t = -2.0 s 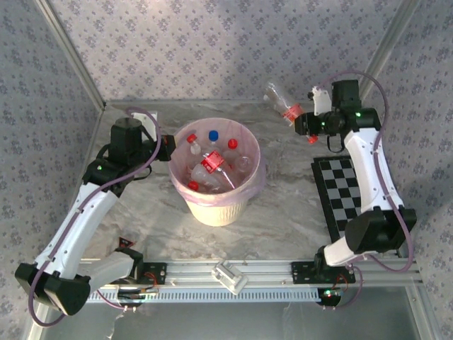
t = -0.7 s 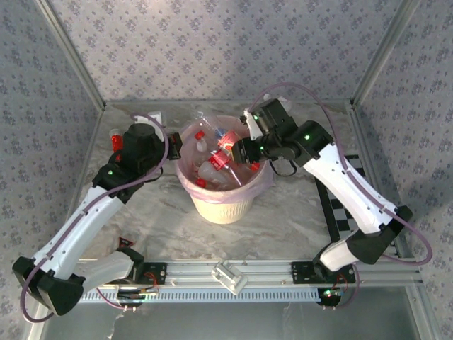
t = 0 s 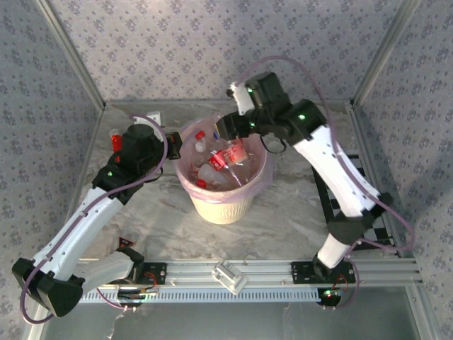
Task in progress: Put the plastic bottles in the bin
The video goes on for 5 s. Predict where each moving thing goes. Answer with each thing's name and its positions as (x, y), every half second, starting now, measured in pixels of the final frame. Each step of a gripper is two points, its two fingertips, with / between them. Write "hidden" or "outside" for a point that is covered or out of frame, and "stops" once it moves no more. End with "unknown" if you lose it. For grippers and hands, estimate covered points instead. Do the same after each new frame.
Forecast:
clear bottle with white cap: hidden (280, 105) hidden hidden (281, 105) (281, 106) (276, 105) (275, 103) (272, 96) (268, 97) (265, 98)
robot's right gripper: (221, 127)/(236, 121) (214, 134)/(223, 130) (224, 117)/(248, 104) (285, 109)/(311, 104) (291, 117)/(314, 115) (292, 115)/(314, 113) (279, 131)/(299, 128) (283, 113)/(302, 110) (281, 119)/(300, 116) (275, 126)/(294, 122) (289, 96)/(300, 111)

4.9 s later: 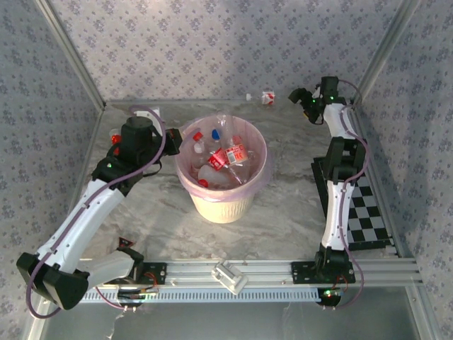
clear bottle with white cap: (265, 98) (265, 98) (267, 96) (268, 100) (263, 132) (280, 123) (248, 128) (217, 133) (195, 146) (189, 155) (194, 159)
cream bin with pink liner: (222, 168) (217, 166) stops
robot's left gripper: (178, 133)/(178, 133) (168, 131)/(169, 131) (164, 130)/(164, 130) (164, 130)/(165, 130) (165, 130)/(165, 130) (164, 133)/(165, 132) (174, 130)/(174, 130) (182, 129)/(182, 129) (169, 137)/(171, 137) (162, 142)/(166, 140) (161, 143)/(166, 141)
robot's right gripper: (290, 99)/(302, 113) (278, 92)/(284, 107) (283, 92)/(286, 103) (286, 98)/(287, 106) (282, 124)/(285, 131) (297, 112)/(303, 117) (305, 76)/(313, 76) (242, 116)/(248, 113) (221, 138)/(229, 133) (181, 120)/(197, 108) (173, 133)/(187, 124)

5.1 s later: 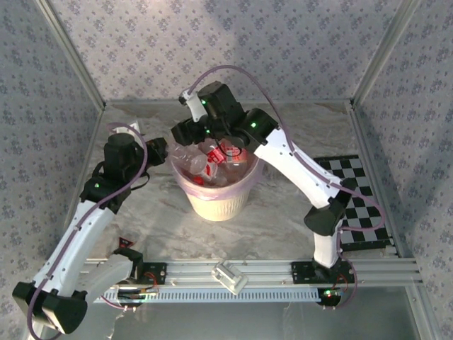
clear bottle with red label and red cap: (234, 147) (240, 145) (241, 145) (241, 145) (241, 145) (240, 145) (240, 145) (244, 144) (247, 144) (241, 144) (237, 144)
clear bottle with white cap: (195, 160) (200, 156) (199, 154) (197, 153) (199, 150) (199, 140) (213, 125) (215, 147) (213, 153) (211, 153) (209, 152)
robot's left gripper: (161, 143)/(166, 141) (154, 140)/(161, 138) (151, 140)/(160, 138) (149, 127)/(164, 124) (138, 130)/(154, 127) (137, 133)/(154, 129) (137, 133)/(154, 130) (139, 133)/(156, 130) stops
robot's right gripper: (176, 131)/(190, 123) (185, 121)/(200, 114) (198, 105)/(222, 96) (217, 132)/(239, 118) (194, 168)/(206, 143) (189, 149)/(198, 136) (206, 125)/(217, 118) (211, 149)/(221, 144) (204, 152)/(222, 144) (205, 132)/(223, 124) (190, 128)/(201, 123)

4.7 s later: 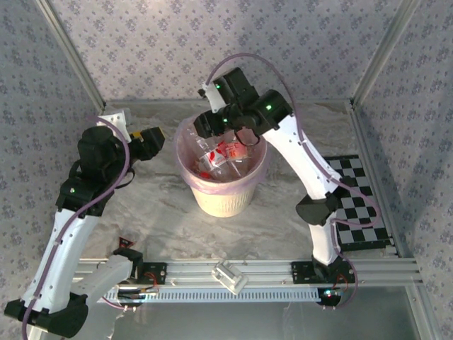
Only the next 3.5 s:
robot's left gripper: (142, 133)/(159, 130) (143, 134)/(160, 130) (125, 142)/(150, 137) (113, 167)/(138, 157) (112, 179)/(138, 169) (118, 177)/(144, 171) (123, 170)/(148, 166) (126, 164)/(151, 161)
robot's right gripper: (198, 128)/(210, 123) (190, 126)/(203, 120) (255, 103)/(271, 101) (226, 119)/(237, 116) (242, 115)/(268, 110) (293, 164)/(319, 164) (300, 166)/(325, 166) (309, 162)/(334, 164)

